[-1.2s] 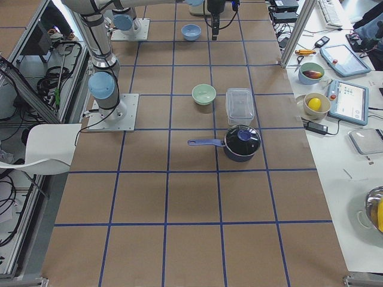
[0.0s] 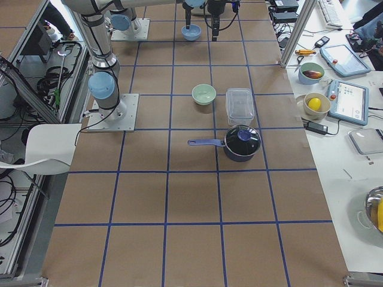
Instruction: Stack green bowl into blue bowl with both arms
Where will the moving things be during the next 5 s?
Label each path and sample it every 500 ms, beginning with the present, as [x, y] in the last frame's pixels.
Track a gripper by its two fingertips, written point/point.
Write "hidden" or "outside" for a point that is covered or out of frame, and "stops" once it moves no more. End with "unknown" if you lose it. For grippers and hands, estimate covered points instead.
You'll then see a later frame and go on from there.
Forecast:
blue bowl: [191, 32] [189, 32] [187, 31] [192, 36] [202, 42] [211, 49] [214, 53] [215, 56] [213, 59] stops
left gripper: [188, 29]/[188, 27] [187, 34]/[187, 31] [186, 38]/[186, 36] [193, 43]/[193, 41] [204, 49]/[204, 47] [214, 55]/[214, 52] [216, 58]/[216, 56] [217, 59]/[217, 57] [216, 54]/[216, 51] outside outside
right gripper: [214, 41]/[214, 38] [214, 41]/[214, 38] [214, 41]/[214, 38] [214, 41]/[214, 38] [214, 42]/[214, 39] [214, 43]/[214, 40] [215, 54]/[215, 51] [213, 69]/[213, 66] [206, 92]/[206, 89] [202, 103]/[203, 99] [201, 104]/[201, 101]

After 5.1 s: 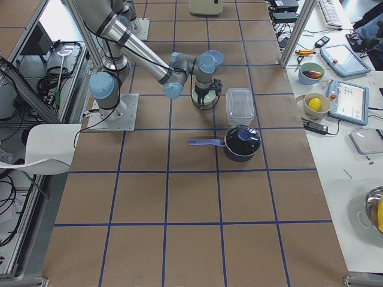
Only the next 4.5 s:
green bowl: [203, 96] [208, 78] [212, 61] stops
right gripper: [201, 105]/[201, 102] [205, 86]/[205, 83] [209, 67]/[209, 65] [211, 63]/[211, 60] [211, 64]/[211, 62] [213, 55]/[213, 53] [215, 46]/[215, 43] [205, 47]/[205, 44] stops

